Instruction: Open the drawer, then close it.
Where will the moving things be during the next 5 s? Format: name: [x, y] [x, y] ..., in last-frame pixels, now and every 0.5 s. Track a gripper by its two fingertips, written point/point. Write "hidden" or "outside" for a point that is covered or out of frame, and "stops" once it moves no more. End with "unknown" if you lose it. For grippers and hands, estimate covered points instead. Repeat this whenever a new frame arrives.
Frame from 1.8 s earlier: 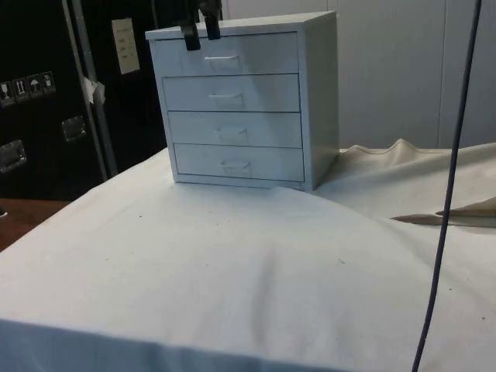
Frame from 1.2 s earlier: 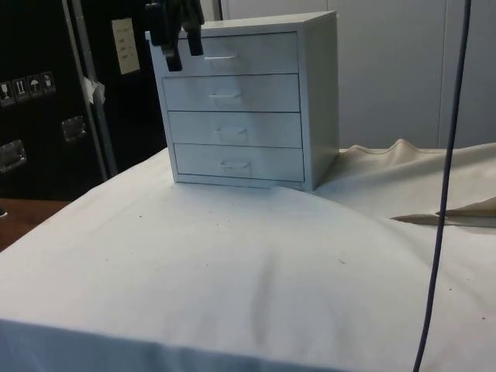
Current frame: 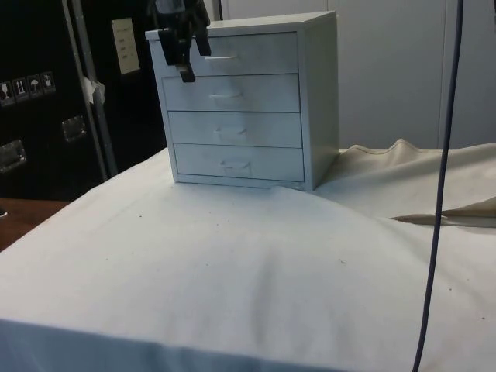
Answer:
white metal drawer: [226, 55] [226, 55] [226, 55] [226, 55] [226, 55] [225, 55] [225, 56] [222, 56] [219, 57] [217, 58] [213, 59]
black robot gripper: [189, 81]/[206, 54] [196, 80]/[211, 50] [202, 80]/[215, 49] [207, 83]/[217, 55] [212, 86]/[219, 61] [217, 84]/[220, 67] [220, 73]/[220, 67] [214, 72]/[214, 67] [208, 73]/[208, 67] [203, 74]/[204, 68] [198, 76]/[199, 70]

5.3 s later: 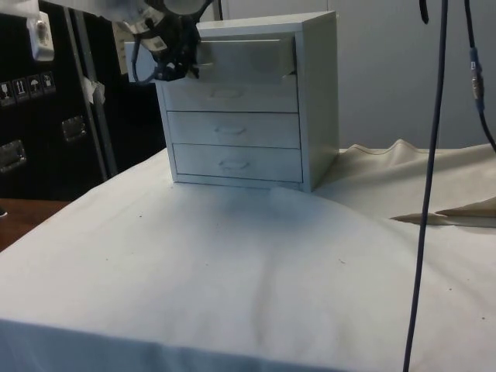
white metal drawer: [212, 60] [208, 61] [204, 64] [201, 70] [202, 77] [205, 84] stops
black robot gripper: [195, 77]/[196, 71] [189, 78]/[189, 72] [182, 84]/[183, 79] [178, 95]/[179, 90] [175, 106]/[176, 101] [168, 120]/[169, 117] [161, 130]/[162, 127] [153, 143]/[155, 139] [157, 143]/[160, 135] [161, 143]/[166, 130] [164, 134]/[167, 129]

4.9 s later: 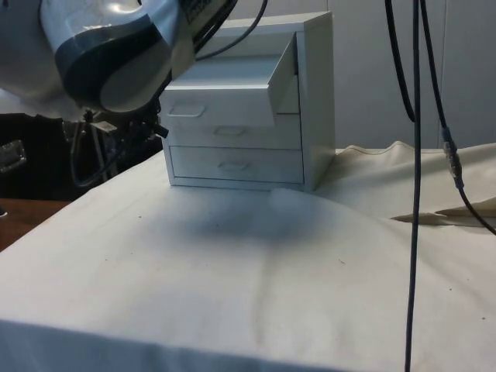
white metal drawer: [205, 84] [205, 84] [205, 84] [205, 84] [205, 84] [205, 84] [205, 81] [205, 80] [205, 78] [206, 76] [208, 71]
black robot gripper: [164, 136]/[167, 132] [164, 122]/[167, 118] [166, 116]/[168, 112] [175, 114]/[177, 109] [183, 113]/[185, 109] [184, 103]/[187, 98] [185, 98]/[188, 94] [185, 96]/[188, 91] [186, 93]/[188, 88] [187, 89]/[189, 85] [189, 79]/[192, 74]

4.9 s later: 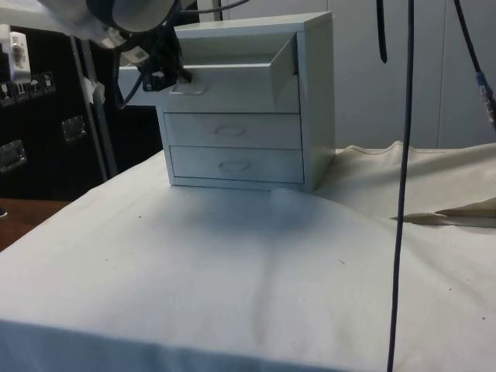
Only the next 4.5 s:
white metal drawer: [208, 72] [211, 67] [215, 62] [218, 58] [220, 57] stops
black robot gripper: [188, 81]/[191, 76] [194, 72]/[196, 67] [200, 63]/[203, 58] [206, 57]/[209, 52] [211, 55]/[214, 50] [208, 54]/[212, 50] [200, 62]/[204, 57] [189, 70]/[194, 65] [180, 79]/[185, 72] [175, 86]/[182, 68]

